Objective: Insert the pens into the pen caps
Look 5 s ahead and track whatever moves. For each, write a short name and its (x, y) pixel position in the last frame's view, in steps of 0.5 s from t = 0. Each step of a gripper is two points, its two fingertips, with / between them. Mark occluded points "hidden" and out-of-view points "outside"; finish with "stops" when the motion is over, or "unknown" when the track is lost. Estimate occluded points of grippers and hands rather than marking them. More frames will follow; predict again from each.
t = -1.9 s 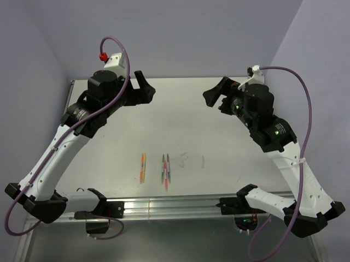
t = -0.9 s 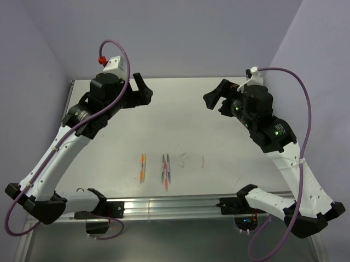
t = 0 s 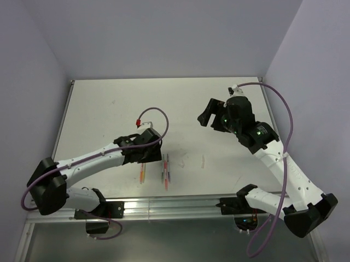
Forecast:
purple pen: (169, 168) (169, 168) (169, 168) (169, 168) (169, 168) (170, 168) (161, 138) (161, 128) (159, 124) (158, 122) (156, 126)
robot's left gripper: (148, 158)/(159, 157) (149, 157)/(161, 155) (136, 150)/(148, 146) (134, 151)/(146, 147) (134, 151)/(146, 147) (134, 151)/(147, 147) (147, 130)/(157, 126) (160, 123)/(167, 120) (165, 123)/(169, 120) (167, 122)/(168, 122) (163, 126)/(164, 125)
robot's right gripper: (199, 117)/(215, 122) (185, 141)/(196, 143) (169, 161)/(176, 161) (167, 162)/(172, 162) (167, 160)/(171, 160) (170, 160)/(170, 160) (159, 129)/(159, 129) (163, 117)/(163, 117) (162, 112)/(162, 112) (161, 111)/(161, 111) (165, 116)/(178, 125)

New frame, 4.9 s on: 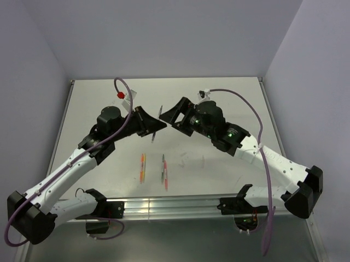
purple pen: (157, 124) (145, 141) (144, 146) (143, 147) (143, 147) (144, 146) (147, 141) (149, 135) stops
clear pen cap: (183, 162) (183, 162) (183, 162) (183, 162) (183, 162) hidden hidden (159, 109) (159, 105) (158, 110) (158, 113)
clear pen cap: (181, 165) (181, 165) (181, 165) (181, 165) (181, 165) (176, 167) (170, 168) stops
robot's left gripper: (165, 125)/(166, 124) (151, 143)/(152, 143) (150, 148)/(151, 148) (148, 148)/(149, 148) (148, 148)/(150, 148) (149, 148)/(150, 148) (152, 141)/(153, 141) (156, 136)/(157, 136) stops
robot's right gripper: (161, 115)/(173, 124) (199, 145)/(204, 147) (190, 151)/(193, 152) (183, 160)/(187, 160) (181, 161)/(185, 161) (182, 162)/(182, 162) (168, 134)/(168, 134) (160, 109)/(160, 109) (162, 102)/(162, 102) (160, 107)/(160, 107) (159, 111)/(159, 111)

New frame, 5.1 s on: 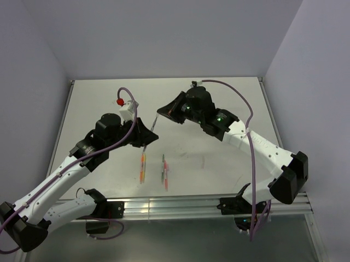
purple pen: (150, 135) (149, 134) (149, 134) (151, 129) (153, 125) (153, 124) (152, 123) (152, 121) (147, 136) (160, 133) (170, 129)
clear pen cap: (157, 114) (155, 116) (155, 117) (157, 111) (159, 109) (159, 108) (159, 107) (158, 105) hidden (162, 118) (171, 116)
robot's left gripper: (156, 136)/(157, 136) (155, 135)/(157, 135) (155, 134)/(157, 134) (157, 127)/(159, 127) (159, 123)/(160, 124) (159, 122)/(160, 123) (158, 121)/(159, 121) (158, 118)/(159, 119) (148, 117)/(158, 121) (134, 118)/(145, 121) (138, 133)/(147, 133)
robot's right gripper: (159, 111)/(159, 111) (157, 114)/(157, 114) (156, 115)/(156, 115) (159, 109)/(159, 109) (160, 106)/(160, 106) (160, 106)/(160, 106) (159, 105)/(159, 105) (158, 103)/(158, 103) (152, 116)/(152, 116) (166, 113)/(166, 113) (176, 115)/(176, 115)

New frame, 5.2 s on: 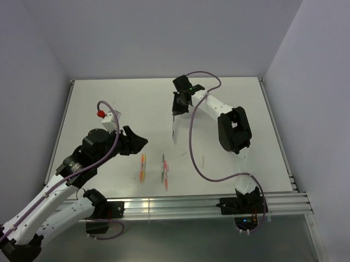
purple pen: (173, 127) (164, 130) (150, 128) (138, 127) (128, 126) (121, 126) (114, 125) (111, 125) stops
green pen: (163, 168) (163, 168) (163, 168) (163, 168) (163, 168) (162, 169) (162, 169) (166, 161) (171, 154) (173, 152) (170, 151)
clear pen cap: (174, 116) (166, 119) (152, 118) (140, 117) (130, 116) (123, 116) (117, 115) (114, 115) stops
clear pen cap: (168, 168) (168, 168) (168, 168) (168, 168) (168, 168) (169, 168) (170, 168) (174, 167) stops
robot's left gripper: (137, 140)/(147, 140) (139, 157)/(148, 156) (148, 170)/(154, 170) (157, 166)/(163, 167) (158, 167)/(163, 167) (159, 168)/(164, 169) (163, 168)/(163, 168) (165, 162)/(165, 162) (173, 152)/(173, 152) stops
robot's right gripper: (175, 114)/(175, 114) (172, 115)/(176, 116) (176, 108)/(181, 109) (183, 112)/(188, 113) (185, 112)/(190, 113) (187, 116)/(192, 117) (191, 123)/(196, 124) (179, 141)/(185, 142) (169, 145)/(174, 146) (171, 145)/(171, 145) (167, 143)/(168, 144)

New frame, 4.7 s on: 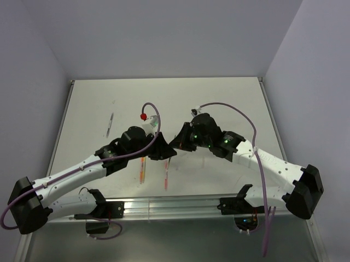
green pen: (171, 152) (168, 151) (154, 153) (145, 154) (145, 154) (144, 153) (145, 153) (156, 147) (165, 139) (167, 137) (167, 137)
clear pen cap: (183, 154) (183, 154) (183, 154) (183, 154) (183, 154) (183, 154) (183, 154) (180, 119) (175, 109) (175, 111) (175, 112)
robot's left gripper: (172, 152)/(176, 153) (174, 152)/(175, 152) (160, 153)/(161, 153) (149, 155)/(150, 155) (148, 155)/(149, 155) (148, 154)/(149, 154) (148, 154)/(149, 154) (163, 148)/(164, 148) (173, 137)/(174, 138) stops
robot's right gripper: (170, 145)/(171, 145) (167, 143)/(168, 143) (178, 142)/(183, 144) (183, 153)/(188, 155) (182, 152)/(186, 155) (182, 151)/(187, 155) (184, 153)/(186, 154) (182, 126)/(182, 126) (177, 105)/(177, 105) (176, 106)/(176, 106) (177, 109)/(177, 109)

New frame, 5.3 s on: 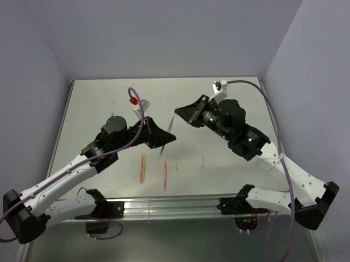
green pen: (167, 136) (167, 136) (166, 136) (165, 135) (165, 135) (165, 135) (164, 136) (162, 130) (151, 124) (136, 135) (134, 136)
clear pen cap: (175, 113) (174, 114) (172, 115) (171, 117) (171, 118) (171, 117) (170, 119) (167, 114) (153, 110) (136, 123) (136, 125)
robot's left gripper: (175, 136)/(175, 137) (174, 136)/(175, 137) (174, 136)/(175, 136) (173, 135)/(174, 136) (172, 136)/(173, 136) (173, 135)/(173, 136) (173, 134)/(174, 134) (163, 128)/(170, 130) (135, 126)/(144, 125) (132, 130)/(141, 128) (133, 132)/(143, 130)
robot's right gripper: (177, 110)/(177, 110) (176, 110)/(176, 110) (174, 112)/(174, 112) (172, 115)/(172, 115) (172, 118)/(172, 118) (172, 117)/(172, 117) (172, 116)/(172, 116) (171, 118)/(171, 118) (149, 105)/(149, 105) (137, 122)/(137, 122) (135, 121)/(138, 123)

